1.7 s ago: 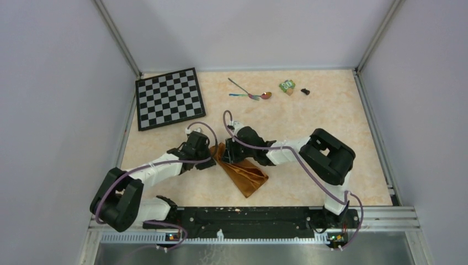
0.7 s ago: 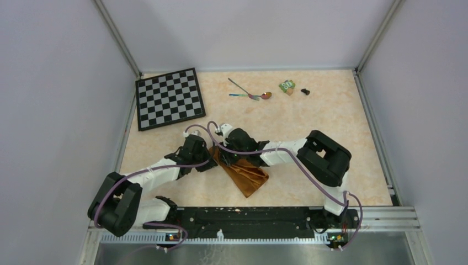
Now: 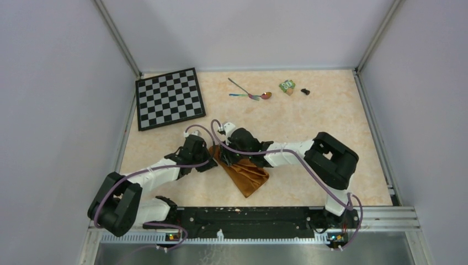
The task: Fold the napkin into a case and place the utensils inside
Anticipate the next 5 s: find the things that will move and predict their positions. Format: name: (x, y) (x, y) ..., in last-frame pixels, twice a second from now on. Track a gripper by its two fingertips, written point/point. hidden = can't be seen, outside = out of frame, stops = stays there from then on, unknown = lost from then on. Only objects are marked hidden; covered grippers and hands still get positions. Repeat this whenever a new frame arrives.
brown napkin: (241, 170) (240, 169) (239, 168) (236, 165) (237, 163) (235, 163) (235, 163) (235, 166) (237, 167) (234, 168) (231, 168)
robot's left gripper: (216, 165)/(216, 165) (216, 165)/(216, 165) (218, 164)/(218, 164) (219, 164)/(219, 164) (204, 156)/(209, 154) (206, 147)/(209, 147) (209, 150)/(210, 150) (209, 148)/(209, 148) (210, 150)/(210, 150) (214, 150)/(214, 150) (205, 151)/(214, 149)
robot's right gripper: (221, 159)/(224, 156) (222, 161)/(225, 158) (221, 158)/(221, 158) (215, 157)/(215, 157) (215, 155)/(215, 155) (215, 156)/(215, 156) (215, 156)/(215, 156) (214, 158)/(218, 157) (218, 153)/(219, 152) (210, 155)/(210, 155) (211, 152)/(211, 152)

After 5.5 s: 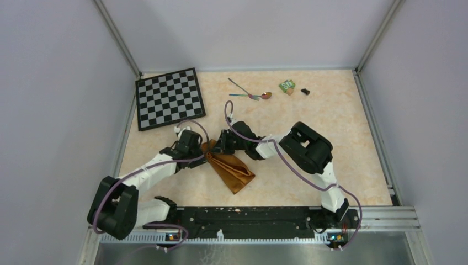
brown napkin: (230, 167) (236, 152) (235, 153) (234, 155) (235, 159) stops
robot's left gripper: (201, 162)/(205, 160) (217, 159)/(219, 158) (204, 156)/(208, 154) (209, 152)/(210, 152) (211, 147)/(211, 147) (215, 140)/(217, 139) (208, 139)/(216, 136) (220, 168)/(228, 163) (226, 169)/(230, 165) (233, 166)/(234, 166) (233, 166)/(233, 166)
robot's right gripper: (210, 152)/(211, 152) (209, 150)/(209, 150) (211, 154)/(211, 154) (212, 154)/(212, 154) (217, 150)/(221, 149) (237, 158)/(245, 151) (240, 162)/(245, 153) (241, 164)/(246, 155) (244, 161)/(244, 160) (241, 161)/(241, 161) (237, 167)/(237, 167)

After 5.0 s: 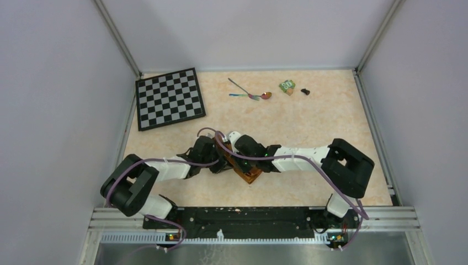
robot's left gripper: (233, 166)/(233, 166) (220, 170)/(226, 164) (224, 165)/(229, 159) (229, 161)/(229, 161) (227, 160)/(227, 160) (226, 162)/(226, 162) (226, 162)/(226, 162) (214, 157)/(226, 146) (190, 135)/(206, 126) (202, 139)/(218, 132) (224, 141)/(235, 134)
robot's right gripper: (237, 167)/(237, 167) (236, 167)/(236, 167) (236, 167)/(236, 167) (235, 167)/(236, 166) (230, 171)/(238, 160) (227, 173)/(232, 160) (230, 167)/(233, 161) (230, 166)/(230, 166) (230, 161)/(230, 161) (240, 159)/(240, 159) (253, 145)/(261, 146)

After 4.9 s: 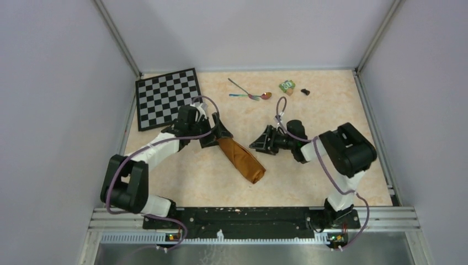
brown napkin: (242, 160) (243, 156) (245, 154) (251, 150) (257, 148) (262, 149) (275, 150) (293, 151) (305, 151) (307, 147) (313, 143)
robot's left gripper: (219, 143)/(232, 136) (229, 139)/(239, 132) (229, 138)/(239, 130) (227, 135)/(239, 128) (210, 121)/(225, 117) (196, 129)/(212, 127) (200, 135)/(215, 135) (204, 137)/(219, 138) stops
robot's right gripper: (250, 146)/(255, 149) (248, 164)/(251, 163) (258, 166)/(260, 166) (259, 162)/(263, 161) (267, 138)/(279, 136) (238, 145)/(239, 145) (283, 159)/(284, 159) (283, 157)/(288, 158) (291, 171)/(294, 171) (284, 165)/(288, 166) (292, 161)/(297, 162)

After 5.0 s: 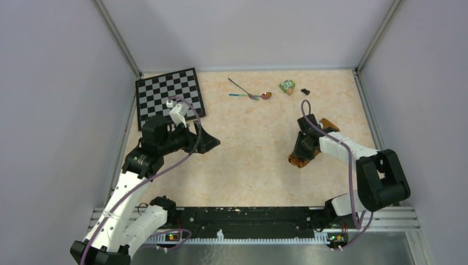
brown napkin: (314, 143) (322, 123) (331, 118) stops
iridescent spoon: (252, 95) (252, 95) (252, 95) (252, 95) (252, 95) (252, 95) (255, 97) (279, 115) (263, 155) (255, 160) (253, 152)
iridescent fork: (245, 91) (245, 91) (245, 91) (245, 91) (245, 91) (245, 91) (246, 91) (238, 99) stops
robot's left gripper: (205, 139)/(219, 141) (205, 139)/(219, 141) (206, 140)/(220, 142) (209, 138)/(223, 139) (209, 139)/(222, 136) (208, 139)/(221, 135) (209, 139)/(222, 136) (212, 141)/(224, 141) (245, 162)/(251, 169) (259, 171)/(259, 171) (257, 159)/(257, 159)
robot's right gripper: (296, 157)/(301, 158) (307, 138)/(313, 138) (316, 134)/(325, 134) (284, 103)/(298, 105) (269, 99)/(276, 103) (269, 95)/(272, 97) (271, 97)/(271, 97) (293, 100)/(293, 100) (271, 137)/(271, 137) (264, 143)/(265, 140) (264, 129)/(266, 128)

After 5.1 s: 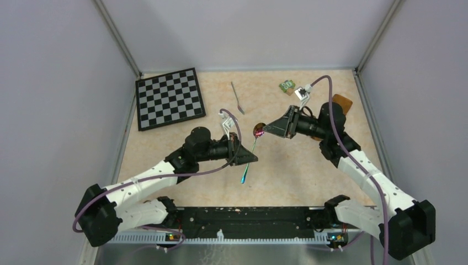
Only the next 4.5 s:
iridescent spoon: (253, 149) (257, 144) (260, 141) (299, 116) (339, 91) (342, 90) (340, 92) (338, 97) (332, 107) (331, 108)
robot's left gripper: (258, 158)/(258, 158) (263, 153)/(263, 153) (266, 151)/(267, 151) (275, 141)/(281, 141) (312, 142)/(314, 143) (321, 146)/(322, 146) (323, 144)/(324, 144) stops
robot's right gripper: (263, 127)/(264, 127) (264, 122)/(264, 122) (265, 120)/(265, 120) (335, 85)/(335, 85) (350, 78)/(350, 78) (352, 78)/(352, 78) (349, 81)/(349, 81) (346, 87)/(346, 87) (338, 100)/(338, 100) (336, 101)/(336, 101)

